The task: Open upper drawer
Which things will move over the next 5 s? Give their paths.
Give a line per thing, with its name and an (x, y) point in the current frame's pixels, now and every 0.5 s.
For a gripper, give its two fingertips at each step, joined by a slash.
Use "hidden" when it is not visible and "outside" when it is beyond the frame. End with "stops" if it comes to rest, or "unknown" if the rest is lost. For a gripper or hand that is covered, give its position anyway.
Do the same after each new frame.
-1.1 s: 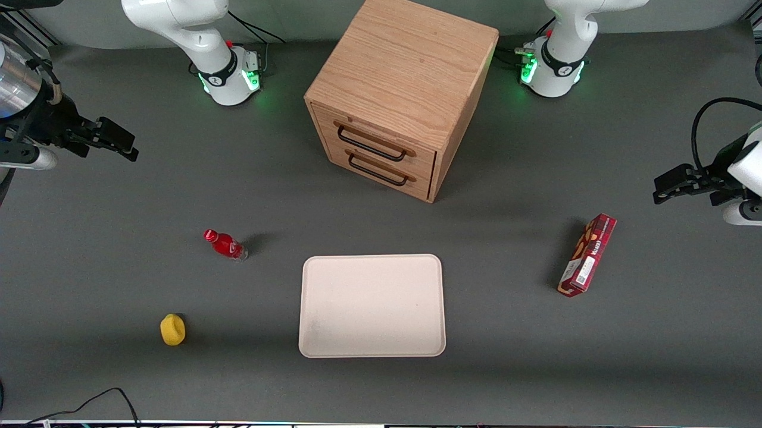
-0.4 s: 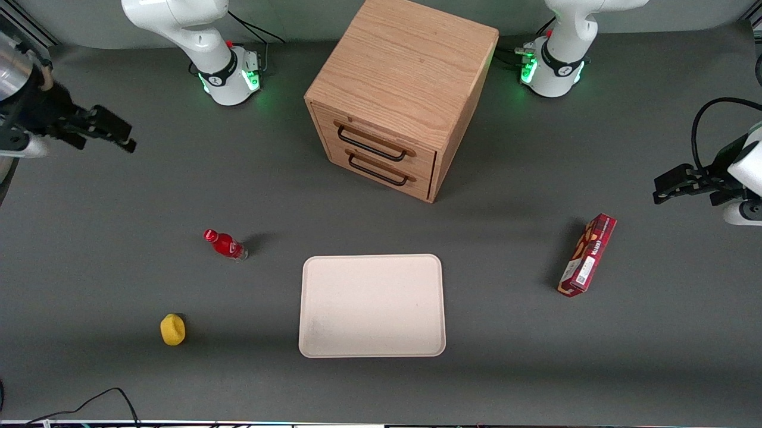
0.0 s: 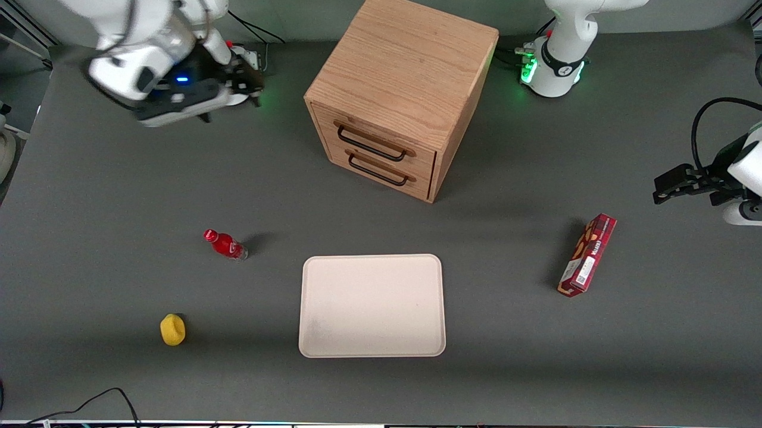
wooden upper drawer with black handle: (395, 96) (395, 96) (395, 96) (395, 96) (394, 99) (388, 111) (374, 138) (365, 155) (360, 166) (354, 176) (351, 182)
gripper: (210, 119)/(257, 104) (288, 153)/(313, 116) (344, 178)/(358, 141) (359, 176)/(372, 141) (363, 180)/(376, 146) (357, 200)/(371, 166) (336, 232)/(353, 198) (323, 253)/(339, 218) (295, 278)/(309, 240) (266, 293)/(284, 249) (189, 202)/(232, 167)

